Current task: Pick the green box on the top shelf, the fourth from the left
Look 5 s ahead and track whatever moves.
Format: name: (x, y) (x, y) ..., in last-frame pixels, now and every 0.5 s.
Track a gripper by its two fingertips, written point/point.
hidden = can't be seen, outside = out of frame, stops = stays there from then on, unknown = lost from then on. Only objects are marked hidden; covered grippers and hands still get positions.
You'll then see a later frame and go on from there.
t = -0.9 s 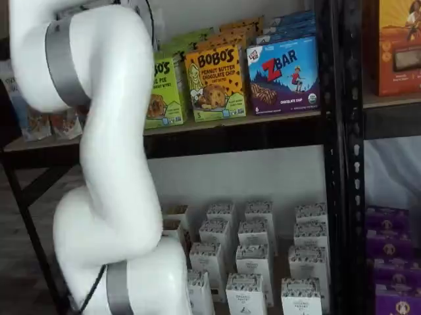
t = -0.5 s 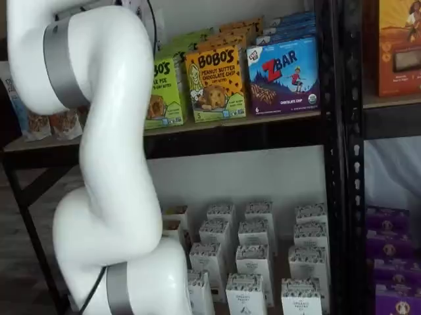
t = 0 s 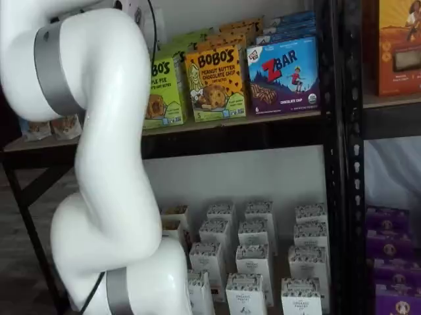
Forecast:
robot gripper: (134, 51)/(141, 49) (137, 50)/(143, 48) (140, 49)/(147, 48) (146, 49)/(153, 47) (151, 51)/(158, 49) (153, 55)/(160, 53) (154, 59)/(160, 58) (154, 63)/(160, 62) (153, 66)/(160, 64) stops

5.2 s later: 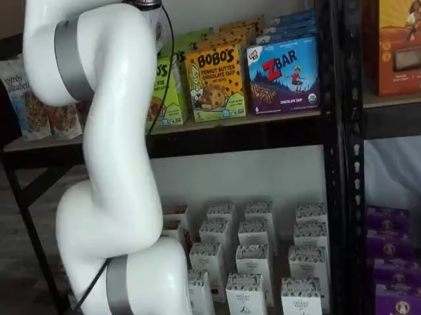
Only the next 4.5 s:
green Bobo's apple pie box: (159, 93) (158, 93) (157, 93) (155, 93) (152, 93) (146, 92) (142, 93) (140, 99) (139, 109) (137, 119)
robot gripper: (153, 68)/(159, 66) (153, 68)/(157, 66) (152, 67)/(157, 65) (150, 66)/(155, 64) (145, 64)/(150, 62) (138, 63)/(143, 61) (132, 63)/(136, 61) (129, 69)/(133, 67) (127, 78)/(131, 76) (125, 88)/(129, 86)

